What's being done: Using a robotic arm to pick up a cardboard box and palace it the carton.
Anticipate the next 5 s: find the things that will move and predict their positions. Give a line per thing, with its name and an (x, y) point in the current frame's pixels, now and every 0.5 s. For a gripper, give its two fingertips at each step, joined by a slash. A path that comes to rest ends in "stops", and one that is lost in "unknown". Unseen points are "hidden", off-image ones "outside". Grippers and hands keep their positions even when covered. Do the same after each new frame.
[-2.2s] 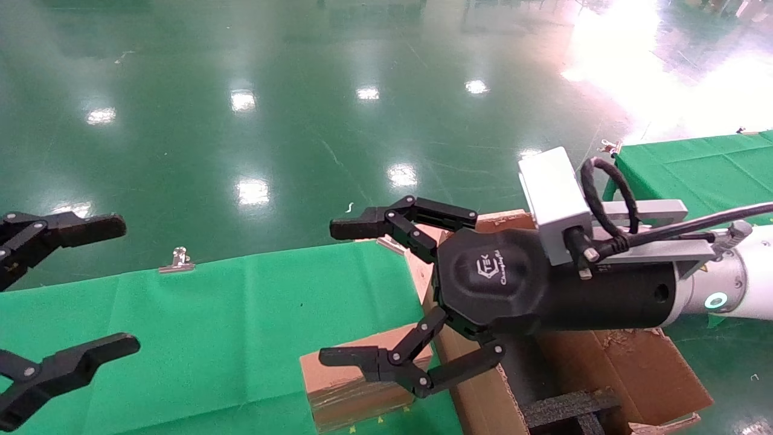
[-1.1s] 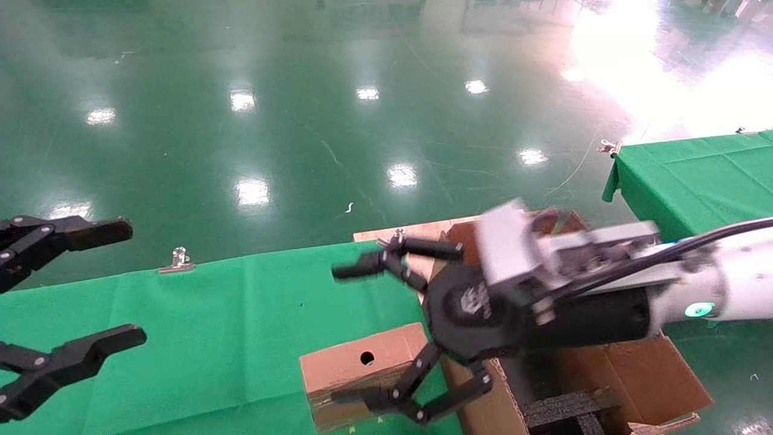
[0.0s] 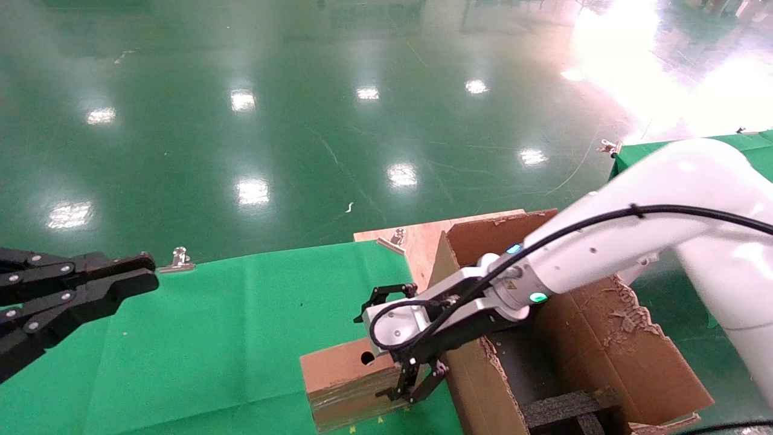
small cardboard box: (365, 376) (365, 376) (365, 376) (365, 374) (357, 333) (387, 271) (427, 206) (540, 217) (580, 238) (602, 260) (611, 275)
robot's left gripper: (91, 286)/(88, 267) (91, 280)/(89, 273) (90, 291)/(85, 262) (83, 317)/(71, 245) (71, 337)/(55, 235) stops
robot's right gripper: (378, 385)/(360, 327) (382, 382)/(361, 327) (380, 380)/(360, 330) (373, 373)/(361, 339) (366, 339)/(362, 323) (389, 232)/(386, 219) (435, 195)/(434, 182) (544, 209)/(544, 198) (596, 238)/(597, 228) (605, 244)/(609, 236) (615, 251)/(621, 248)

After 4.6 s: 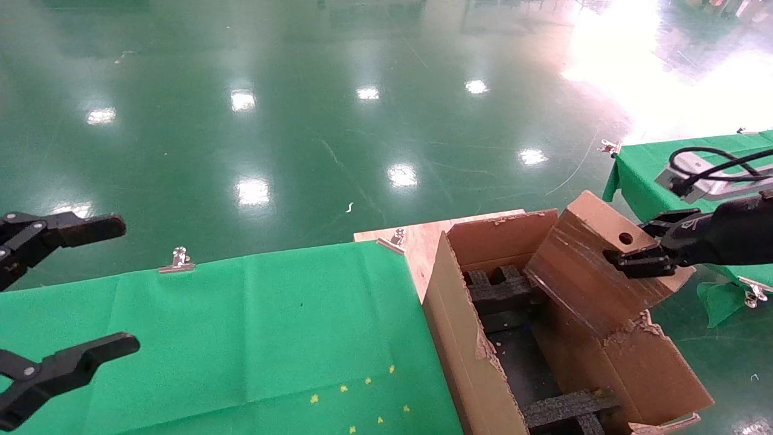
small cardboard box: (606, 265) (612, 278) (618, 291) (608, 303) (597, 313) (588, 321) (580, 329) (572, 336) (571, 336) (563, 346) (558, 353)
robot's right gripper: (608, 245)/(613, 239) (615, 252)/(622, 250) (623, 267)/(630, 265) (620, 283)/(627, 282) (600, 295)/(607, 293) (582, 307)/(588, 305) (575, 319)/(581, 317) (567, 324)/(573, 322) (566, 324)/(575, 320) (563, 308)/(583, 300) (525, 241)/(554, 226)

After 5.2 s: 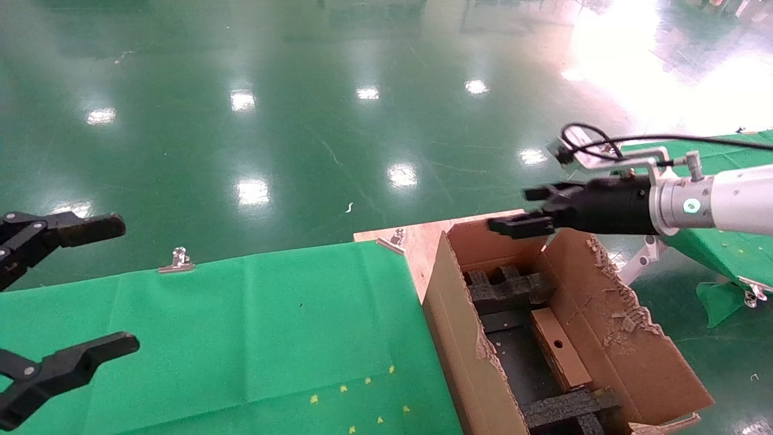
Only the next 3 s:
robot's right gripper: (497, 220)/(526, 200) (473, 209)/(500, 185) (437, 221)/(462, 191) (394, 239)/(414, 198) (361, 268)/(375, 208) (341, 317)/(347, 227) (338, 342)/(341, 237)

